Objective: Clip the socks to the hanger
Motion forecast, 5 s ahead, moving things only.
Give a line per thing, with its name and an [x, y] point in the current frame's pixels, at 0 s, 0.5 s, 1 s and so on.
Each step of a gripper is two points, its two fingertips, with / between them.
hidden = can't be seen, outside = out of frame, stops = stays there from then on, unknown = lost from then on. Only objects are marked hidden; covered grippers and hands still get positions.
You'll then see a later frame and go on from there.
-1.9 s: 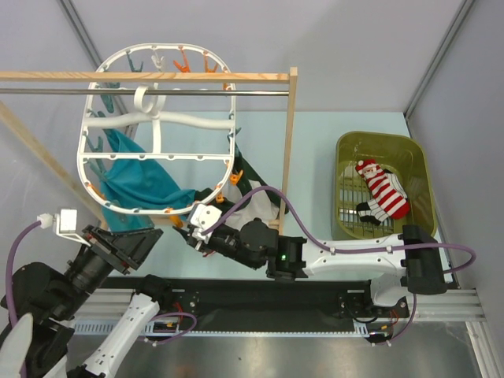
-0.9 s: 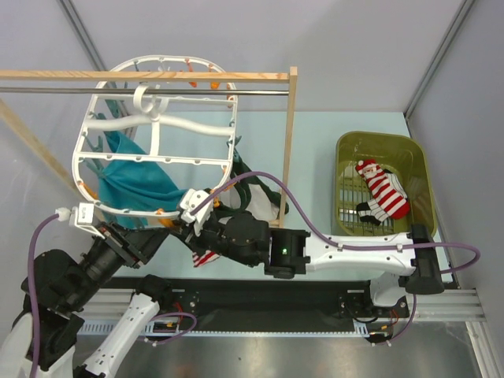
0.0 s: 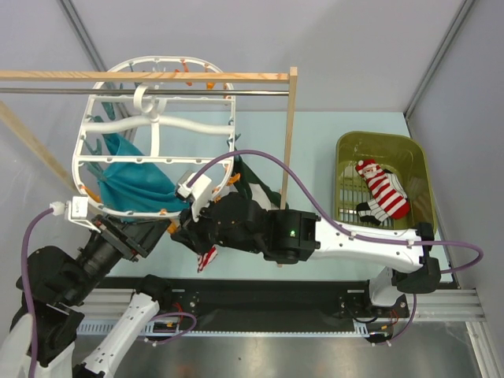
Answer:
red striped Santa sock: [203, 246] [207, 242] [208, 239] [204, 233] stops
red striped Santa sock: [383, 190] [383, 190] [383, 190] [383, 190] [383, 190] [383, 190] [383, 189] [382, 187] [364, 198] [330, 224] [267, 259]
robot's left gripper: [160, 220]/[168, 220] [164, 219]/[170, 218] [165, 219]/[172, 218] [172, 215]/[172, 215] [173, 214]/[173, 214] [175, 214]/[175, 214] stops
robot's right gripper: [173, 235]/[176, 232] [175, 234]/[178, 231] [172, 234]/[174, 231] [169, 241]/[181, 226] [290, 179]/[300, 175] [365, 155]/[377, 161] [361, 164]/[370, 169] [369, 167]/[369, 167] [360, 151]/[360, 151] [335, 199]/[335, 199] [260, 257]/[260, 257]

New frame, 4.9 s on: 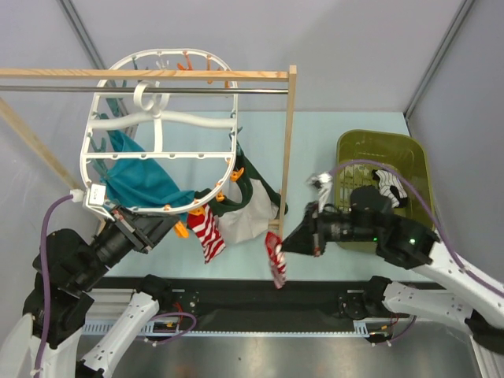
white clip hanger: [159, 131] [158, 133] [149, 135] stops
red striped Santa sock: [206, 232] [204, 230] [200, 226] [199, 226] [198, 226] [198, 226] [202, 226] [208, 226] stops
red striped Santa sock: [276, 259] [213, 262] [198, 256] [199, 257] [195, 255] [193, 253] [192, 248] [199, 239] [207, 233] stops
robot's left gripper: [177, 216]/[177, 216] [175, 217]/[175, 217] [173, 216]/[174, 216] [171, 217]/[172, 217] [170, 216]/[171, 216] [170, 216]/[170, 216] [161, 219]/[172, 219] [139, 225]/[150, 226] [135, 230]/[147, 228] [140, 221]/[154, 220] [142, 215]/[155, 215]
robot's right gripper: [278, 246]/[278, 246] [210, 255]/[210, 255] [193, 243]/[193, 243] [194, 245]/[194, 245] [194, 246]/[194, 246] [185, 239]/[185, 239] [182, 235]/[182, 235] [194, 217]/[194, 217] [204, 209]/[204, 209] stops

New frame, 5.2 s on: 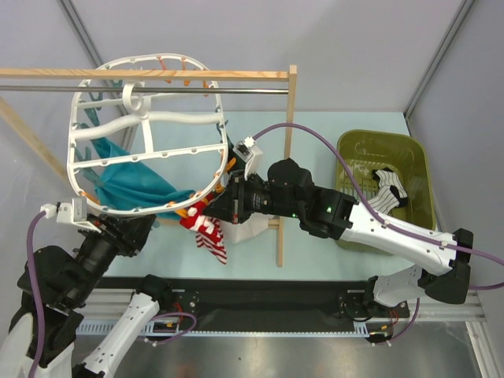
white clip hanger: [146, 135] [149, 132] [152, 131] [154, 131] [156, 130] [159, 129] [160, 129] [161, 129] [163, 128] [167, 127] [170, 127]
red striped Santa sock: [208, 224] [209, 224] [210, 224] [212, 222] [214, 221] [216, 220] [216, 220] [216, 220] [218, 219] [220, 219] [222, 220]
red striped Santa sock: [205, 231] [199, 233] [183, 240] [185, 241] [188, 242] [191, 240] [192, 240] [193, 241] [194, 240] [196, 240] [198, 241]
white pinstriped sock with black toe: [391, 187] [391, 187] hidden [391, 186] [390, 183] [380, 167] [374, 161] [376, 166] [381, 167] stops
white pinstriped sock with black toe: [380, 206] [380, 206] [380, 206] [379, 204] [378, 201] [374, 195] stops
robot's left gripper: [144, 214]/[153, 214] [151, 212]/[156, 212] [153, 214]/[157, 214] [156, 216]/[160, 216] [158, 216]/[162, 216] [162, 214]/[166, 214] [162, 215]/[166, 215] [164, 215]/[168, 215] [165, 214]/[169, 214] [170, 214]/[174, 214] [172, 214]/[176, 215]
robot's right gripper: [204, 210]/[204, 210] [209, 210]/[217, 208] [319, 154]/[333, 156] [375, 161]/[389, 171] [375, 174]/[377, 175] [376, 145]/[376, 145] [373, 154]/[373, 155] [372, 165]/[382, 176] [379, 164]/[391, 179] [389, 164]/[402, 175] [391, 176]/[398, 181]

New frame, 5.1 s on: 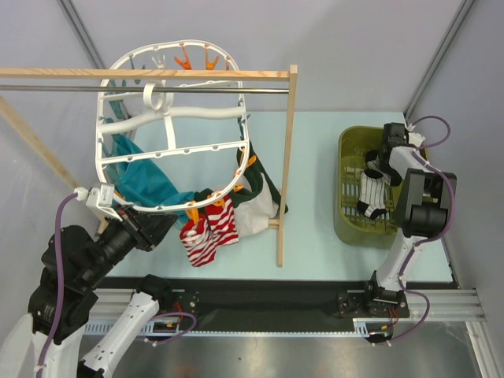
white clip hanger: [171, 127] [173, 128] [176, 128] [178, 128] [180, 127] [182, 127] [182, 127] [182, 128] stops
white pinstriped sock with black toe: [381, 168] [374, 165] [368, 170] [367, 176] [369, 175] [369, 175] [369, 172] [360, 173] [307, 232] [260, 283] [219, 273]
robot's right gripper: [395, 176]/[395, 176] [381, 156]/[381, 156] [377, 160]/[377, 160] [368, 173]/[383, 174] [384, 159]/[395, 171] [382, 170]/[389, 178] [386, 161]/[386, 161] [377, 151]/[377, 151] [298, 224]/[298, 224] [236, 275]/[236, 275] [202, 259]/[202, 259]

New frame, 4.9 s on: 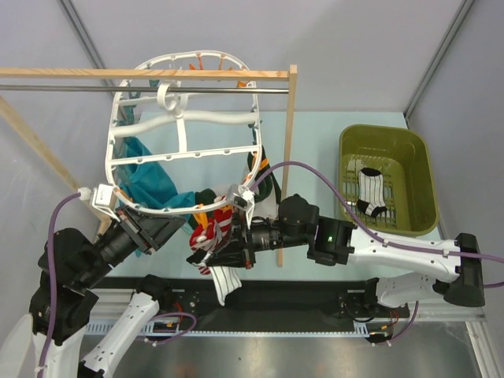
white clip hanger: [183, 132] [178, 132] [174, 132] [170, 132] [168, 133] [166, 133] [161, 133] [153, 135] stops
red striped Santa sock: [205, 244] [207, 241] [210, 237] [213, 234] [213, 233] [213, 233] [213, 231] [209, 229] [212, 230] [217, 230] [218, 228]
white pinstriped sock with black toe: [219, 274] [217, 268] [216, 262] [214, 257] [215, 253] [215, 250] [214, 249] [211, 247] [208, 252] [206, 253] [205, 249]
robot's right gripper: [206, 261]/[206, 261] [204, 232]/[204, 232] [206, 237]/[206, 237] [202, 242]/[202, 242] [203, 238]/[203, 238] [203, 238]/[203, 238] [201, 233]/[201, 233] [198, 233]/[198, 233] [196, 238]/[196, 238] [193, 236]/[193, 236] [193, 230]/[193, 230]

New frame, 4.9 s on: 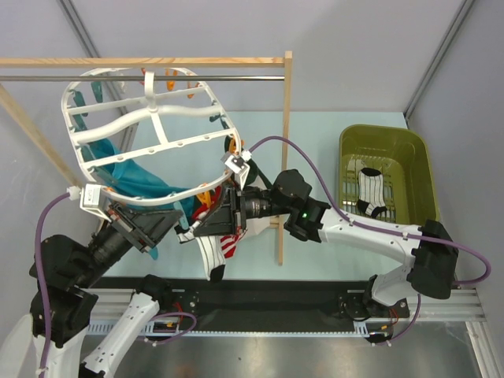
white clip hanger: [151, 134] [148, 130] [149, 126] [152, 125] [153, 129] [154, 128] [155, 127] [158, 121] stops
red striped Santa sock: [228, 213] [231, 212] [235, 210] [239, 206] [240, 204] [240, 204] [240, 203] [239, 201] [240, 201] stops
red striped Santa sock: [217, 228] [218, 225] [221, 220] [227, 213] [228, 211] [228, 211] [228, 211] [226, 211] [225, 217] [227, 215] [235, 214]
white pinstriped sock with black toe: [206, 250] [204, 245] [209, 238] [220, 225] [225, 222] [225, 221] [225, 221] [213, 214] [201, 209] [199, 215] [208, 212]
robot's left gripper: [179, 211]/[181, 212] [177, 210]/[180, 211] [175, 221]/[184, 225] [130, 232]/[141, 234] [148, 215]/[165, 215] [153, 204]/[168, 207] [161, 204]/[168, 206] [165, 202]/[167, 202] [165, 204]/[168, 204] [168, 205]/[171, 206] [175, 207]/[177, 207]
robot's right gripper: [194, 231]/[194, 231] [190, 228]/[190, 228] [193, 218]/[193, 218] [207, 203]/[207, 203] [213, 198]/[213, 198] [213, 198]/[213, 198] [213, 198]/[213, 198] [212, 200]/[215, 195] [271, 166]/[285, 162] [372, 157]/[391, 169] [363, 167]/[377, 176]

